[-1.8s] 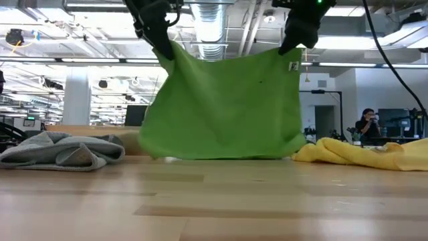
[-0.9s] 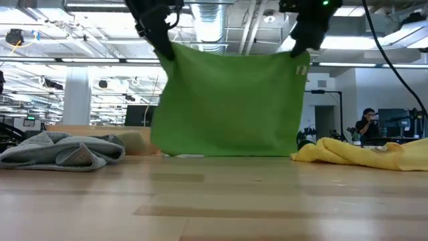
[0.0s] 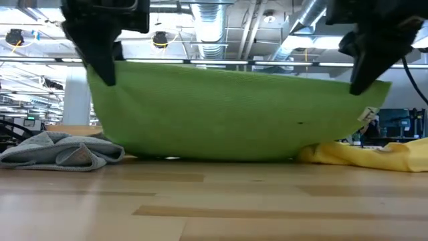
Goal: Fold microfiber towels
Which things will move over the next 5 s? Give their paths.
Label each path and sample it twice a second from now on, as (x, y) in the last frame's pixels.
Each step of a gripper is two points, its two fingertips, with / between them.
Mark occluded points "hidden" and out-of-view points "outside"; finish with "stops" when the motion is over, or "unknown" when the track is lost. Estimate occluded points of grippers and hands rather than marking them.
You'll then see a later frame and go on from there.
green microfiber towel: (227, 112) (226, 125) (222, 135) (219, 139) (217, 144) (216, 151) (217, 154) (215, 154) (213, 154) (211, 152) (209, 148)
robot's left gripper: (112, 86)/(112, 86) (118, 101)/(118, 101) (130, 124)/(130, 124) (132, 129)/(132, 129) (135, 128)/(137, 128) (133, 126)/(131, 128) (141, 102)/(138, 105) (137, 101)/(134, 103) stops
robot's right gripper: (354, 93)/(354, 93) (340, 102)/(339, 102) (309, 111)/(309, 110) (303, 130)/(303, 129) (303, 130)/(302, 127) (303, 121)/(301, 116) (308, 108)/(299, 105) (315, 134)/(303, 128) (314, 162)/(301, 154) (297, 139)/(296, 138) (257, 121)/(256, 120)

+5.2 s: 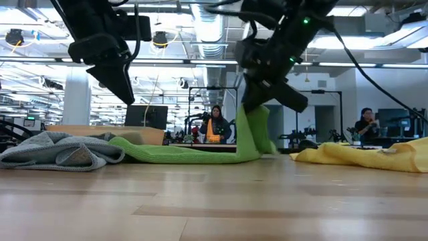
robot's left gripper: (133, 103)/(131, 105) (156, 95)/(160, 95) (195, 98)/(200, 94) (229, 124)/(236, 123) (240, 119)/(247, 114) (244, 113)/(249, 110) (244, 118)/(244, 118) (243, 122)/(243, 122) (241, 124)/(241, 124) (241, 125)/(241, 125) (236, 133)/(238, 132)
robot's right gripper: (242, 114)/(242, 114) (241, 112)/(240, 112) (240, 111)/(240, 111) (241, 110)/(240, 109) (241, 110)/(241, 110) (241, 110)/(241, 110) (247, 111)/(246, 110) (259, 117)/(258, 115) (272, 128)/(268, 124) (265, 124)/(265, 124) (254, 114)/(254, 114)

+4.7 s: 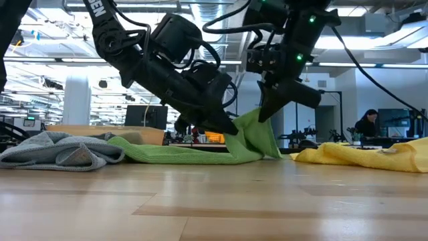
green microfiber towel: (211, 147) (211, 144) (200, 139) (196, 136) (190, 136) (181, 138) (173, 139) (165, 144) (161, 149) stops
robot's left gripper: (237, 132)/(237, 132) (234, 136)/(240, 133) (199, 123)/(208, 125) (175, 86)/(183, 84) (167, 79)/(175, 77) (165, 81)/(173, 79) (147, 71)/(155, 68) (143, 58)/(150, 53) (142, 59)/(148, 55) (140, 61)/(146, 58) (136, 65)/(142, 63)
robot's right gripper: (261, 121)/(261, 121) (251, 110)/(251, 110) (239, 98)/(239, 98) (225, 90)/(225, 90) (209, 88)/(209, 88) (175, 100)/(175, 99) (157, 104)/(157, 104) (147, 115)/(145, 111) (152, 120)/(145, 103) (210, 115)/(197, 111) (239, 146)/(220, 138)

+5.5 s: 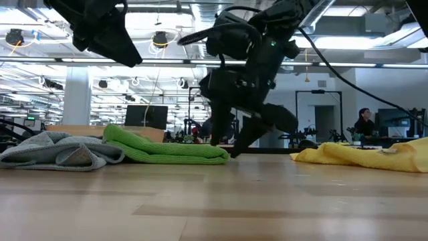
green microfiber towel: (160, 149) (160, 149) (159, 148) (159, 143) (159, 129) (159, 115) (154, 99) (144, 80) (132, 73) (120, 83) (123, 92)
robot's left gripper: (136, 66)/(142, 63) (136, 66)/(142, 63) (135, 66)/(142, 63) (135, 66)/(142, 63) (135, 66)/(141, 63) (123, 68)/(130, 66) (107, 59)/(114, 58) (101, 53)/(108, 52) (97, 51)/(103, 49) stops
robot's right gripper: (234, 156)/(213, 144) (223, 164)/(205, 152) (215, 162)/(202, 151) (207, 156)/(206, 156) (188, 129)/(188, 129) (181, 100)/(181, 100) (168, 58)/(168, 58) (156, 36)/(156, 36) (136, 54)/(136, 54) (132, 58)/(133, 58) (133, 69)/(133, 69)

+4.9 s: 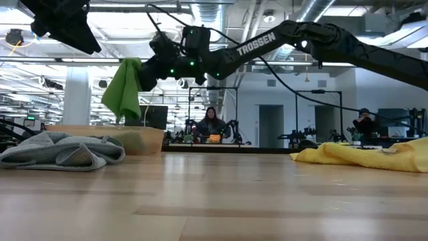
green microfiber towel: (123, 90) (122, 100) (138, 102) (153, 104) (165, 96) (167, 88) (159, 83) (154, 79) (150, 75) (148, 72) (149, 71)
robot's left gripper: (94, 53)/(101, 52) (94, 53)/(101, 52) (94, 53)/(100, 52) (94, 53)/(100, 52) (93, 53)/(100, 52) (100, 57)/(108, 58) (111, 60)/(115, 64) (113, 64)/(115, 68) (117, 65)/(124, 70) (132, 54)/(141, 55) (145, 48)/(155, 48)
robot's right gripper: (134, 65)/(134, 65) (132, 76)/(132, 76) (141, 69)/(141, 69) (159, 78)/(159, 78) (175, 73)/(175, 73) (174, 61)/(174, 61) (167, 55)/(167, 55) (161, 48)/(161, 47) (160, 47)/(160, 46) (159, 44)/(159, 44) (158, 43)/(158, 42)

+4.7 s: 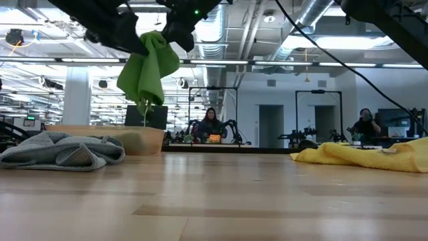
green microfiber towel: (148, 71) (150, 72) (152, 74) (152, 82) (152, 91) (155, 97) (164, 99) (180, 96) (170, 105) (162, 110) (164, 118)
robot's left gripper: (139, 53)/(149, 54) (147, 56)/(157, 56) (151, 61)/(161, 63) (152, 62)/(153, 62) (145, 76)/(145, 76) (164, 91)/(164, 91) (167, 97)/(167, 97) (181, 84)/(181, 84) (172, 97)/(172, 97) (160, 104)/(160, 104) (148, 114)/(148, 114)
robot's right gripper: (158, 43)/(158, 42) (158, 43)/(158, 42) (158, 43)/(158, 42) (158, 43)/(158, 43) (161, 50)/(161, 50) (165, 63)/(165, 62) (170, 69)/(170, 69) (178, 67)/(178, 66) (172, 70)/(171, 70) (167, 75)/(167, 74) (167, 74)/(167, 71)

